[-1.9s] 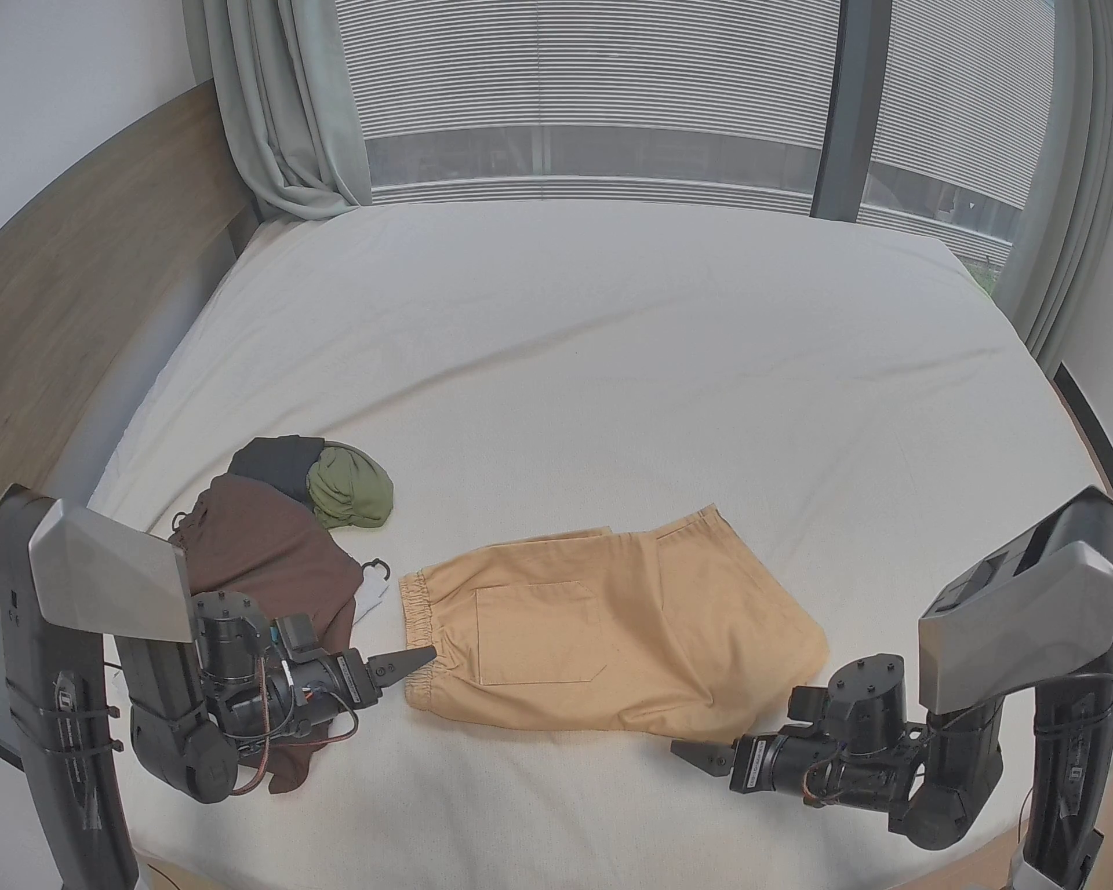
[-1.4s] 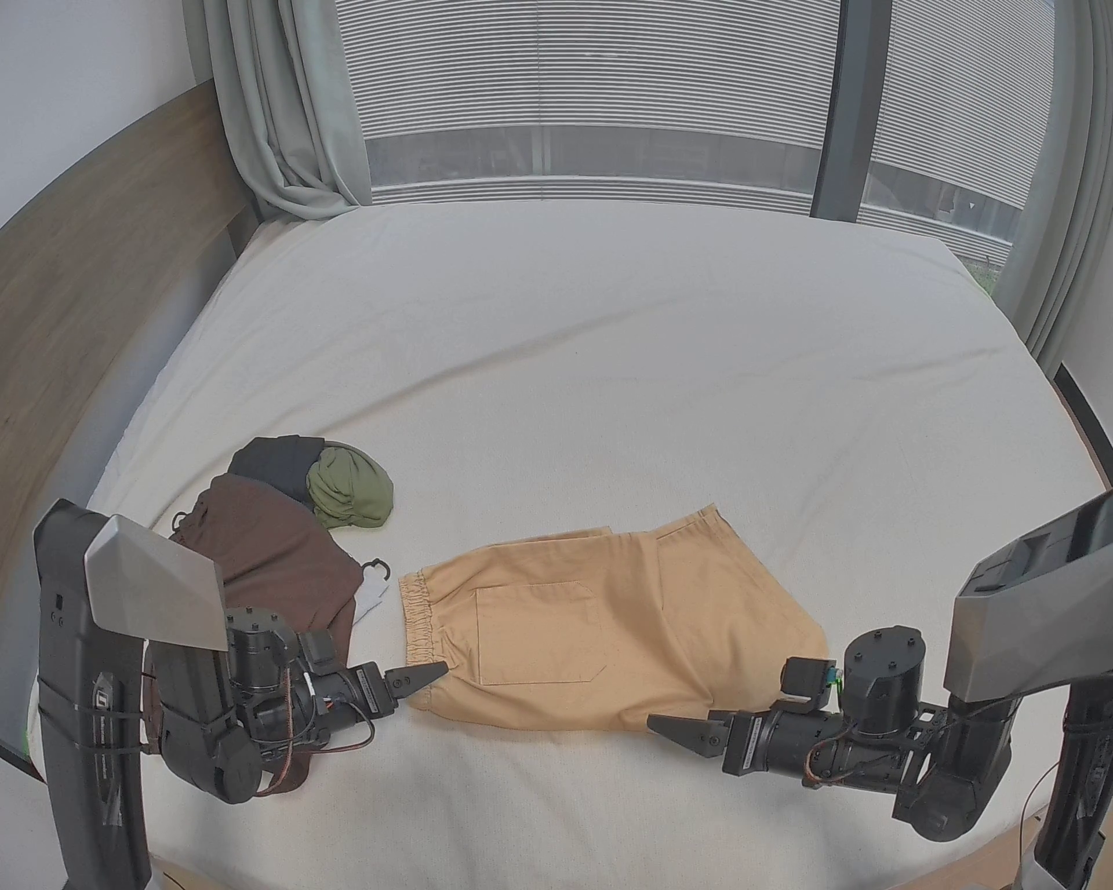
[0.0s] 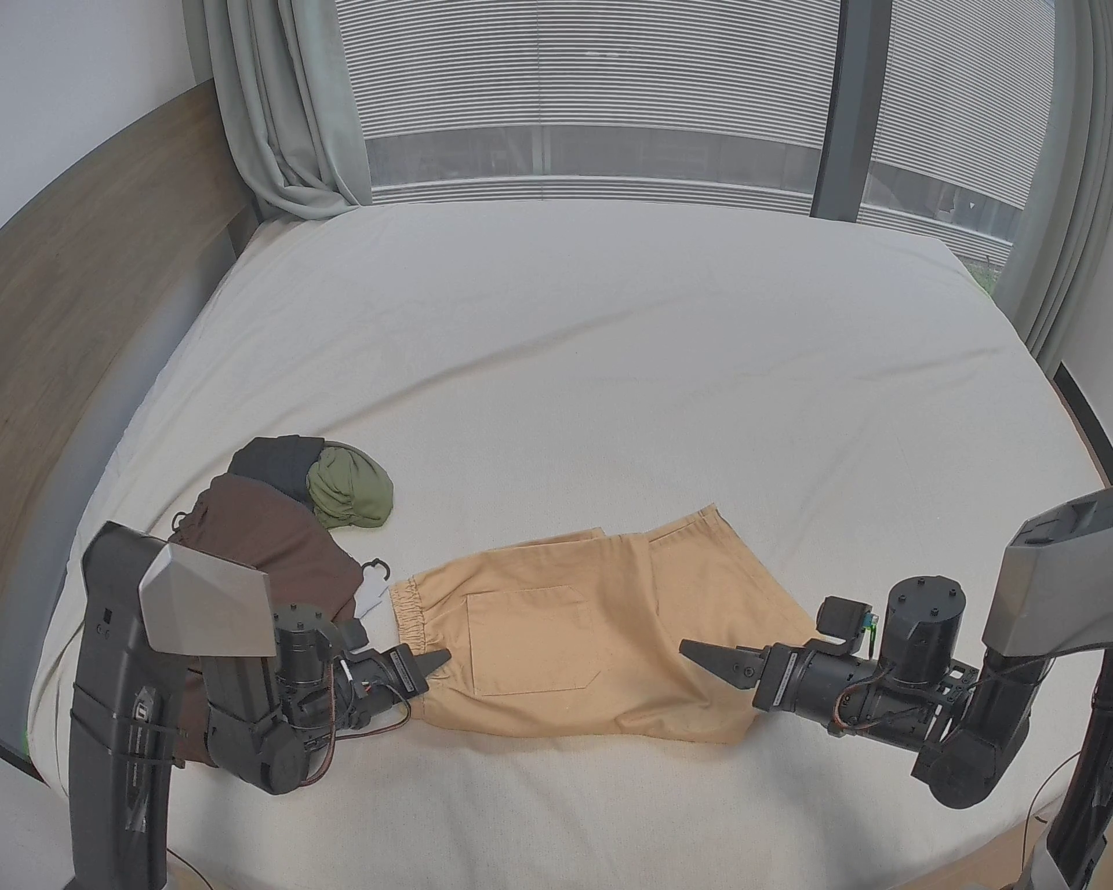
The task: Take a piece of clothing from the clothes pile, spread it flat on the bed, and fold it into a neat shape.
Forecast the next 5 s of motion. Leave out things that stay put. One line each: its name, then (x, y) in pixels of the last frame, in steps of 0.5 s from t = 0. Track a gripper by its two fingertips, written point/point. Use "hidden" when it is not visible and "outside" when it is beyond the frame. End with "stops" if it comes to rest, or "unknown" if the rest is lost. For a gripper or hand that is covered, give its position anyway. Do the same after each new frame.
tan shorts: (614, 634) (581, 633) (560, 634) (539, 634) (548, 634) (572, 629) (607, 629) (633, 631) (642, 634) (649, 638) (653, 641)
robot's left gripper: (441, 654)/(447, 651) (401, 625)/(406, 621) (357, 617)/(362, 613) (349, 618)/(354, 614) (380, 597)/(385, 593) (443, 573)/(449, 570) (512, 561)/(517, 559) (593, 567)/(599, 564) (634, 583)/(640, 581) (622, 592)/(663, 576) (599, 584)/(647, 564)
robot's right gripper: (685, 641)/(739, 646) (693, 638)/(746, 647) (691, 644)/(744, 653) (688, 647)/(742, 655) (689, 645)/(742, 652) (695, 632)/(748, 641) (716, 596)/(765, 611) (738, 559)/(783, 581) (747, 545)/(790, 570) stops

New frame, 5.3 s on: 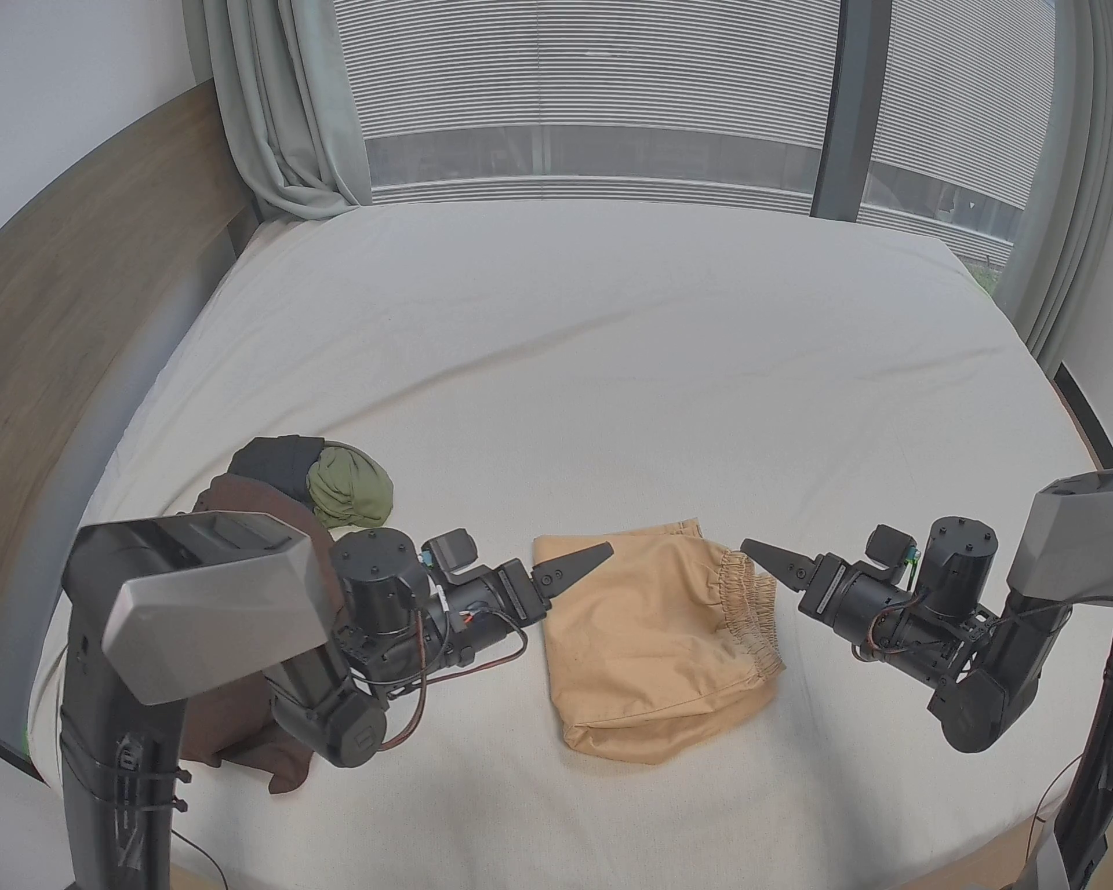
tan shorts: (652, 640) (652, 640) (652, 640) (652, 640) (652, 640) (652, 639) (648, 638) (637, 630) (631, 604) (629, 570) (625, 532)
robot's left gripper: (562, 572)/(609, 550) (470, 564)/(509, 544) (349, 610)/(383, 630) (346, 651)/(380, 680) (346, 655)/(379, 684) (343, 653)/(375, 681) (340, 649)/(373, 676) (334, 644)/(366, 672) stops
robot's right gripper: (748, 541)/(791, 566) (744, 547)/(787, 572) (732, 588)/(782, 603) (746, 648)/(800, 655) (728, 659)/(779, 673) (697, 658)/(745, 675) (712, 669)/(721, 672) (681, 638)/(691, 641) (676, 578)/(685, 581) (664, 533)/(674, 537) (653, 476)/(662, 481)

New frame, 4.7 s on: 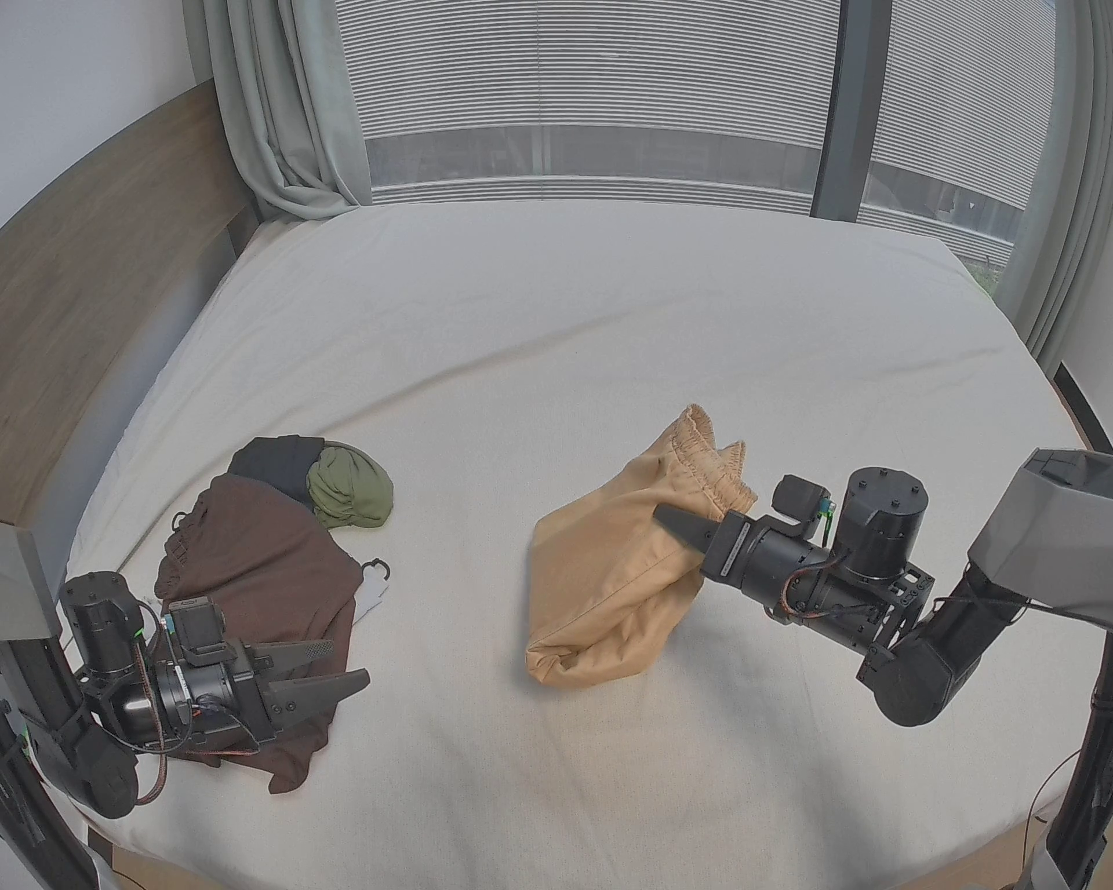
tan shorts: (628, 556) (623, 516) (617, 475) (612, 435) (603, 430) (602, 454) (611, 509) (621, 517) stops
robot's right gripper: (661, 508)/(671, 512) (647, 455)/(657, 460) (641, 378)/(651, 385) (636, 374)/(646, 381) (627, 341)/(637, 349) (628, 430)/(637, 435) (651, 513)/(661, 517) (651, 515)/(703, 534) (697, 439)/(751, 463) (647, 467)/(704, 486) (645, 506)/(701, 523)

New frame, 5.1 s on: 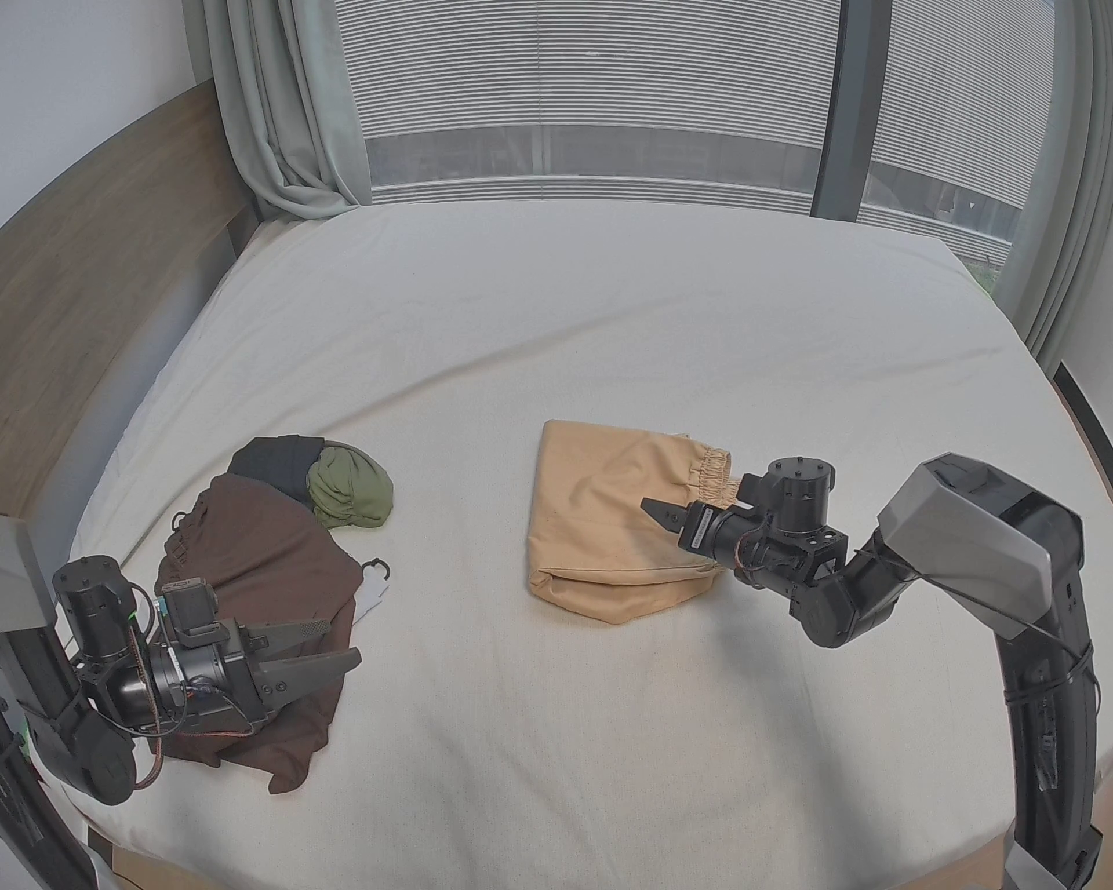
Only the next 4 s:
robot's left gripper: (326, 622)/(355, 655) (335, 617)/(341, 664) (288, 714)/(247, 817) (234, 831)/outside outside (76, 756)/(132, 885) (39, 734)/(116, 779) (54, 747)/(128, 790) (42, 738)/(126, 788)
robot's right gripper: (647, 500)/(703, 517) (731, 475)/(791, 489) (892, 520)/(942, 520) (1011, 569)/(1048, 555) (1046, 717)/(1089, 685) (1077, 713)/outside (1079, 712)/outside (1062, 729)/outside (1061, 730)/outside

